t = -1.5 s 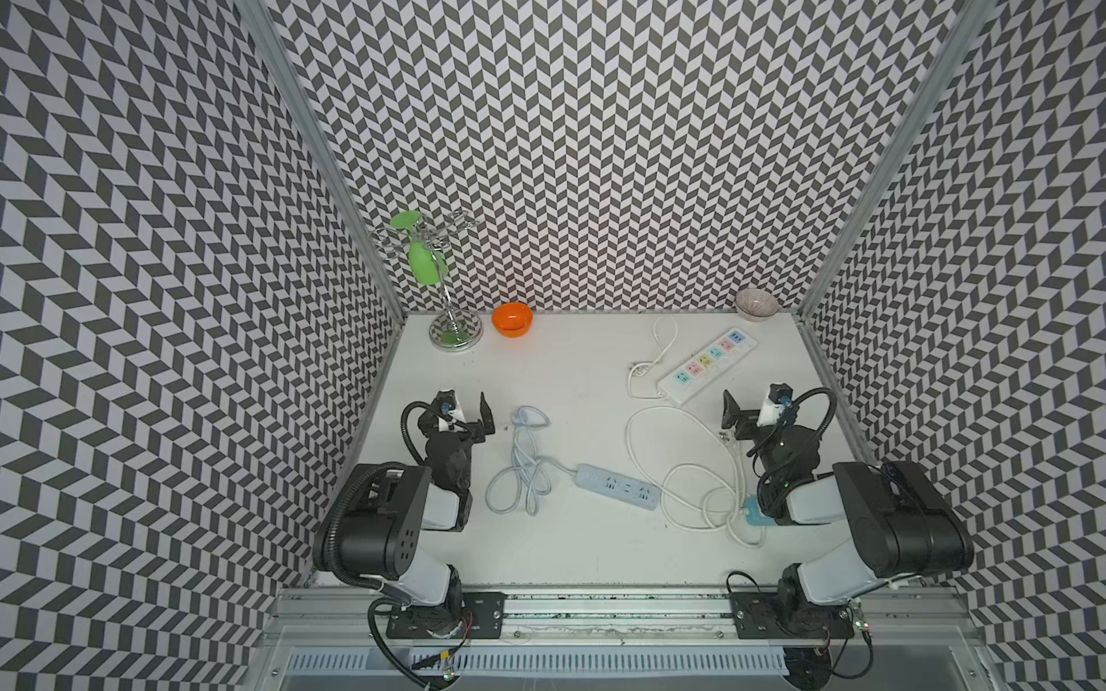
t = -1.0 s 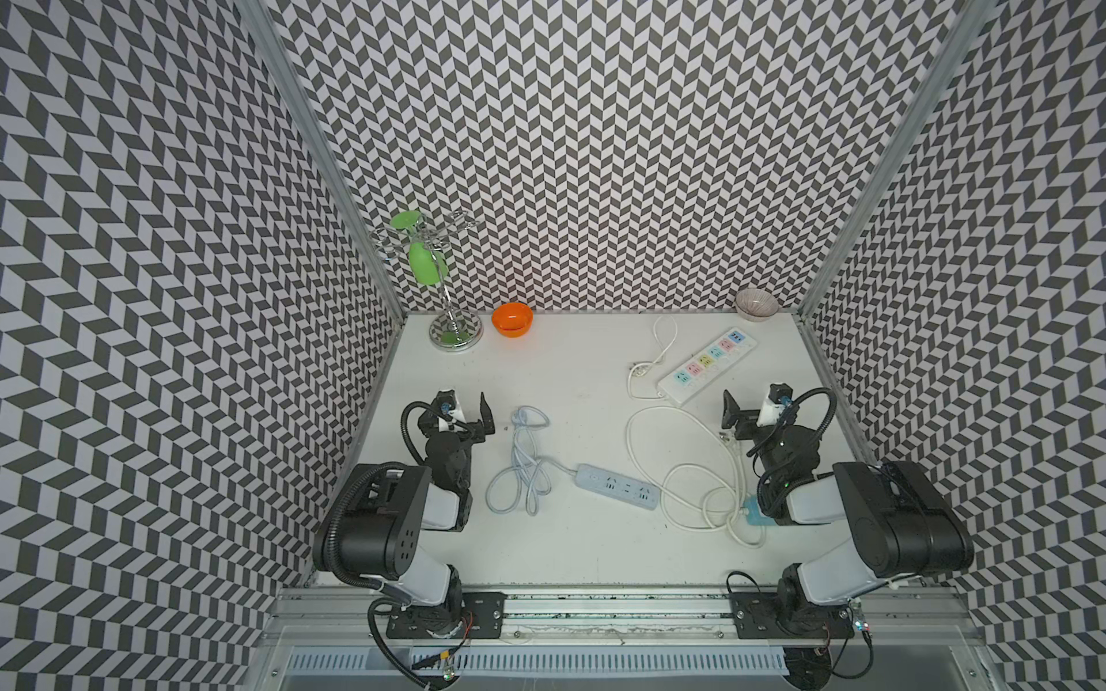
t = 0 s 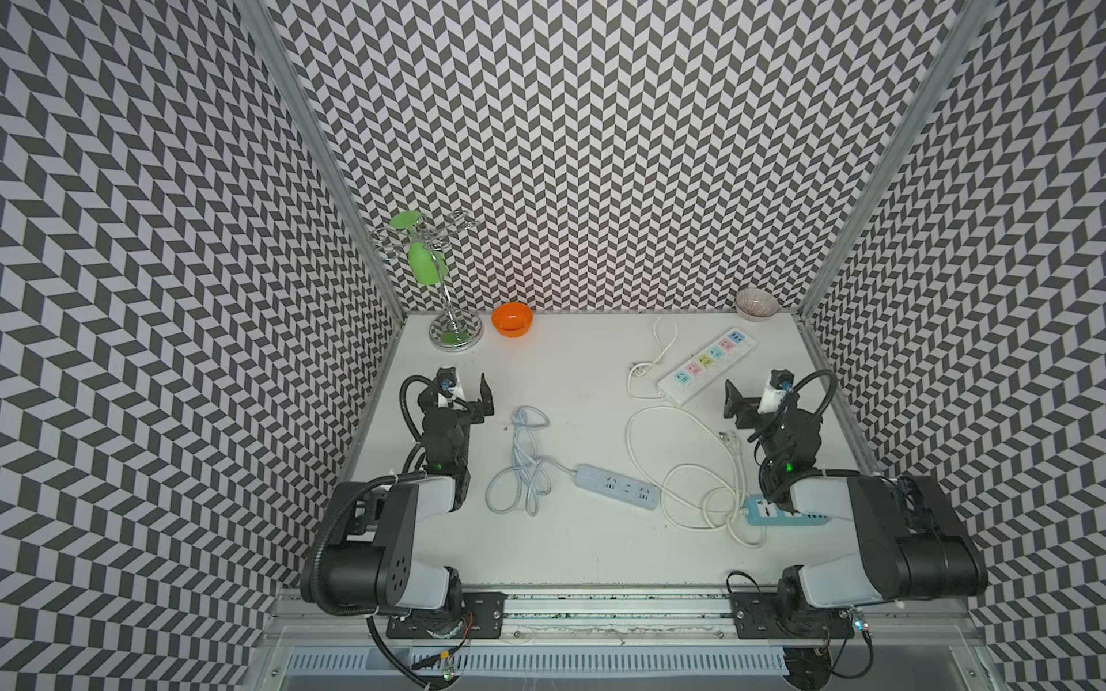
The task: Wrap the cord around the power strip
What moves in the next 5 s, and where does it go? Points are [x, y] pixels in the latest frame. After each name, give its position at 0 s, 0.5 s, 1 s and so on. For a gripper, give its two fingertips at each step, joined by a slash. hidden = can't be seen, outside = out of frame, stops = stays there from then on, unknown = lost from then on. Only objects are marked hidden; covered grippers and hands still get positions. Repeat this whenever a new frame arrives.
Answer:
robot's left gripper: [441, 379]/[484, 377] [525, 357]/[561, 388] [531, 383]/[561, 419] stops
robot's right gripper: [727, 381]/[767, 380] [658, 372]/[688, 360] [619, 458]/[639, 429] [632, 500]/[645, 463] [636, 509]/[646, 474] [632, 514]/[640, 481] [626, 511]/[631, 483] [626, 511]/[630, 487] stops

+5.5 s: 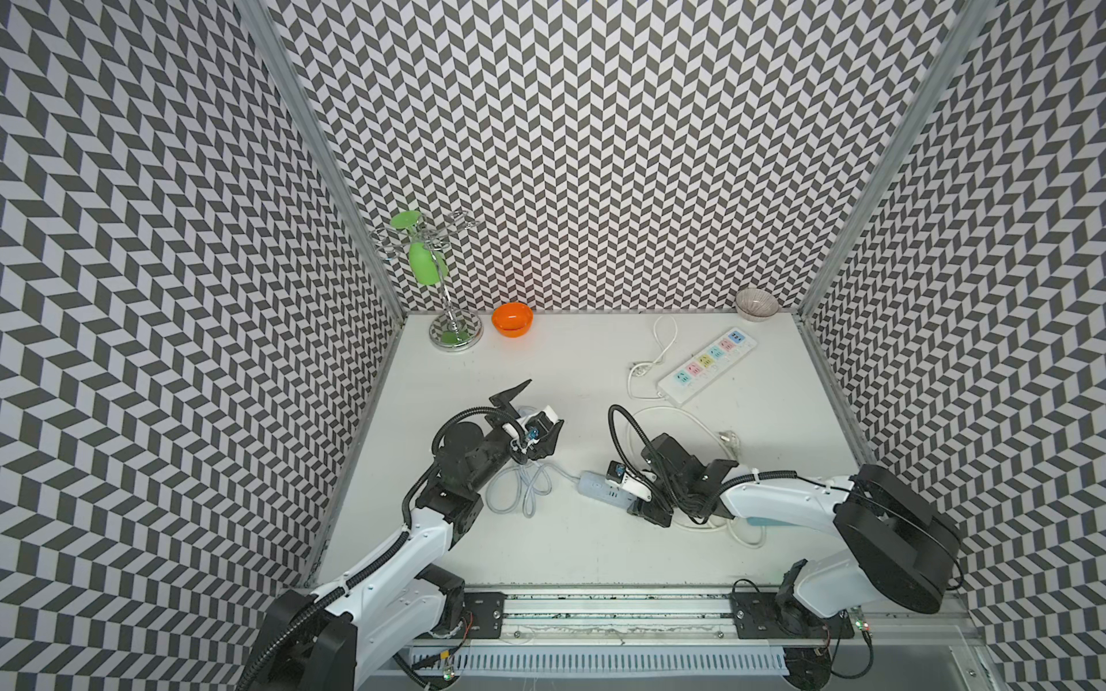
light blue power strip: [617, 494] [620, 434] [646, 347] [645, 335] [646, 342] [662, 330] [664, 316] [634, 316] [607, 356] [620, 360] [606, 399]
light blue cord with plug: [524, 468] [525, 456] [562, 401] [565, 366] [558, 404] [562, 366] [563, 326] [577, 394] [572, 406] [570, 412] [551, 410]
robot's left gripper: [532, 382]/[562, 420] [527, 364]/[559, 406] [514, 385]/[551, 431] [528, 391]/[558, 430] [535, 394]/[551, 413] [530, 381]/[532, 383] [518, 319]/[521, 322] [561, 402]/[563, 405] [570, 392]/[571, 395] [575, 410]/[576, 413] [554, 337]/[555, 339]
robot's right gripper: [628, 513]/[633, 494] [628, 455]/[636, 437] [654, 379]/[666, 362] [654, 368]/[664, 352] [662, 379]/[667, 361] [672, 366]/[680, 349] [668, 348]/[681, 336] [640, 345]/[650, 334] [621, 385]/[626, 367] [640, 381]/[640, 355] [624, 432]/[620, 404]

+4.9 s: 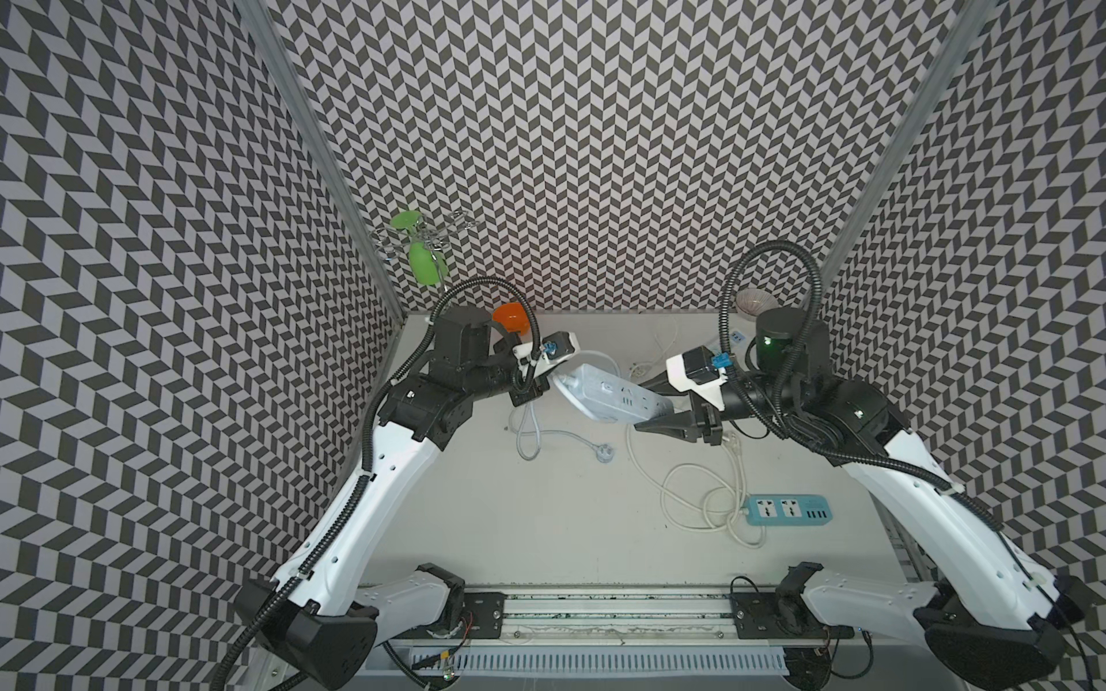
light blue power strip: [613, 399] [575, 399] [572, 362] [563, 323] [558, 287] [604, 258] [649, 229] [672, 220] [681, 218] [687, 222] [704, 215]
light blue cord with plug: [553, 413] [541, 398] [536, 388] [541, 378] [553, 366] [598, 362] [642, 358] [659, 351] [664, 352] [669, 355] [679, 339]
robot's left gripper: [562, 355]/[563, 358] [521, 304]/[523, 306] [500, 324]/[502, 327] [529, 362]/[531, 364] [541, 377]/[543, 380] [545, 388]/[563, 421] [570, 386]/[588, 423] [622, 401]/[633, 441] [630, 379]/[643, 416] [649, 376]/[656, 410] [655, 388]/[655, 391]
robot's right gripper: [635, 426]/[631, 397] [586, 432]/[585, 408] [594, 380]/[599, 363] [572, 349]/[580, 338] [569, 313]/[576, 302] [645, 279]/[650, 264] [673, 254]/[674, 237] [677, 254]/[676, 237] [688, 259]/[683, 238] [694, 264]/[686, 241] [699, 265]/[691, 241]

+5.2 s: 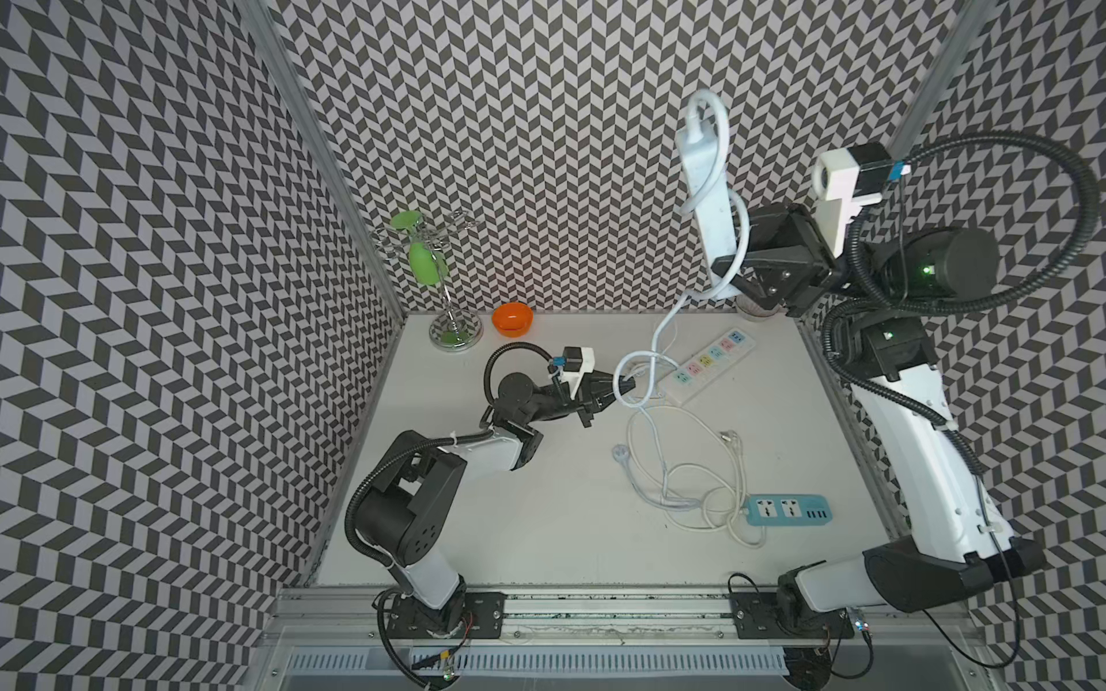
light blue power strip: [712, 211] [687, 262] [663, 313] [639, 351] [622, 333] [605, 315] [600, 292] [630, 240] [659, 227] [654, 255] [623, 292]
light blue cord with plug: [683, 330] [636, 316] [589, 302] [551, 293] [551, 306] [551, 319] [556, 328] [561, 340] [576, 345] [580, 336] [568, 326]
robot's left gripper: [635, 381]/[635, 384] [543, 333]/[545, 334] [496, 262]/[499, 263] [469, 183]/[473, 184] [526, 209]/[529, 211] [509, 207]/[513, 209] [541, 293]/[543, 296] [447, 385]/[451, 388] [516, 401]/[519, 404] [520, 325]/[522, 327] [531, 301]/[533, 303]
robot's right gripper: [715, 260]/[706, 232] [726, 283]/[715, 249] [708, 378]/[694, 347] [652, 381]/[637, 358] [615, 347]/[604, 332] [599, 332]/[592, 323] [606, 309]/[601, 302] [639, 252]/[638, 248] [674, 235]/[665, 223] [677, 306]/[662, 289] [655, 346]/[637, 325]

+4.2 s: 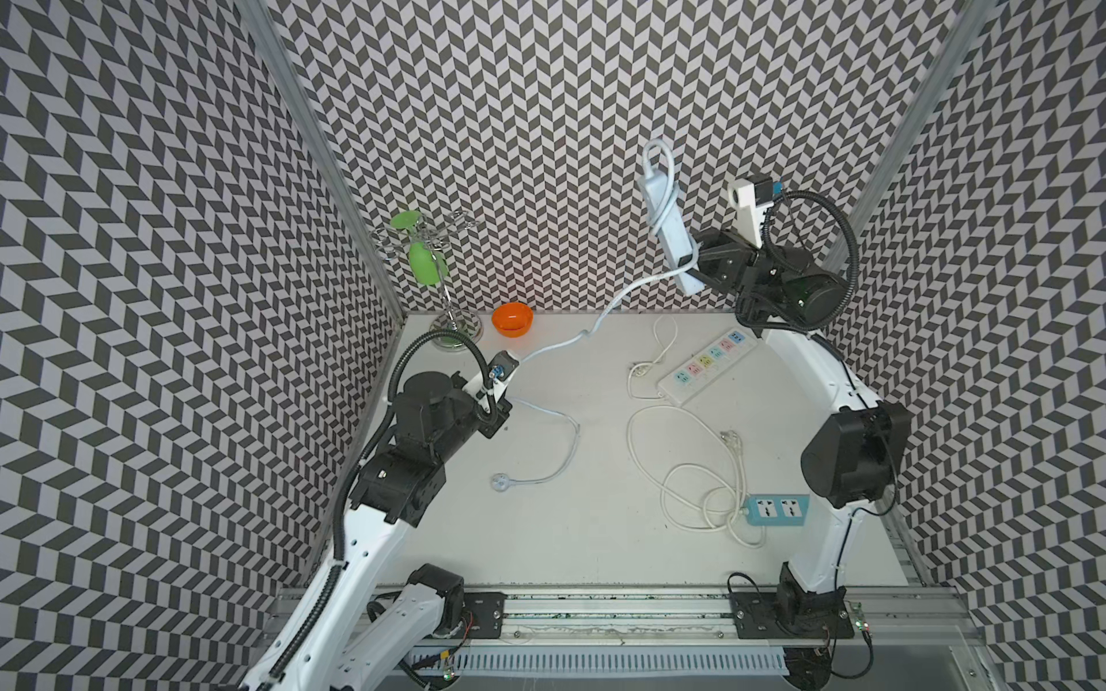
light blue power strip: [672, 233] [641, 270] [611, 307] [582, 337] [563, 337] [561, 321] [585, 280] [606, 252] [613, 279] [619, 300] [628, 306]
light blue cord with plug: [588, 342] [575, 332] [563, 322] [551, 314] [544, 312] [544, 313] [555, 320] [566, 329] [581, 350] [592, 364] [587, 356]
robot's left gripper: [509, 373]/[511, 375] [530, 325]/[532, 327] [526, 277]/[528, 278] [493, 230]/[496, 231] [481, 228]/[485, 230] [500, 272]/[503, 274] [520, 324]/[522, 326] [505, 389]/[508, 391] [537, 405]/[539, 408] [547, 378]/[549, 380] [553, 385]/[555, 388]
robot's right gripper: [679, 261]/[667, 250] [670, 317]/[654, 298] [643, 360]/[625, 340] [599, 361]/[585, 347] [572, 357]/[561, 348] [578, 340]/[569, 334] [595, 302]/[588, 298] [626, 250]/[620, 241] [649, 246]/[644, 236] [632, 278]/[627, 265] [653, 263]/[646, 248]

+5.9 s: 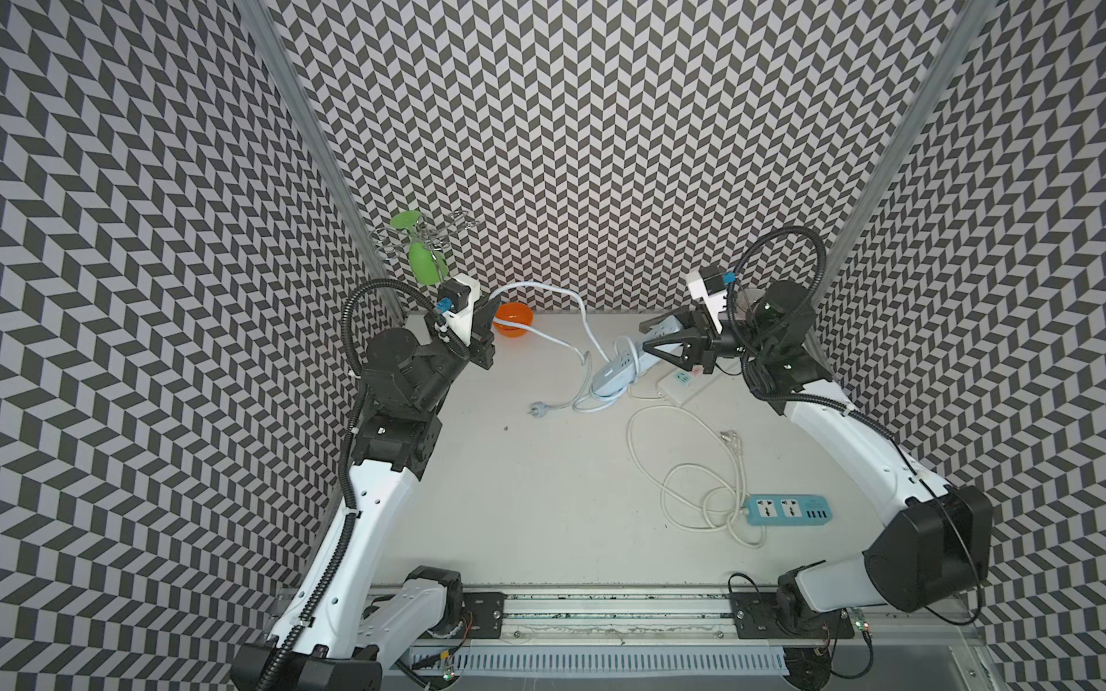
light blue power strip: [633, 359] [608, 411] [582, 433] [577, 441] [577, 438] [582, 436] [591, 418] [599, 387] [606, 371] [619, 365] [624, 375]
light blue cord with plug: [565, 347] [562, 370] [539, 387] [532, 399] [531, 400] [531, 398] [531, 377] [543, 353] [556, 342] [560, 322] [555, 335]
robot's left gripper: [493, 294]/[496, 296] [490, 299]/[493, 300] [489, 315]/[492, 316] [494, 316]/[497, 318] [496, 327]/[499, 328] [497, 324]/[499, 325] [491, 305]/[494, 306] [499, 288]/[502, 290] [528, 329]/[530, 332] [484, 249]/[488, 251] [497, 240]/[500, 242]
robot's right gripper: [644, 344]/[641, 329] [613, 397]/[616, 383] [600, 437]/[605, 424] [592, 451]/[597, 437] [592, 454]/[597, 440] [594, 459]/[599, 445] [605, 439]/[613, 426] [614, 420]/[623, 406] [616, 369]/[629, 357] [626, 393]/[637, 380] [633, 403]/[644, 390]

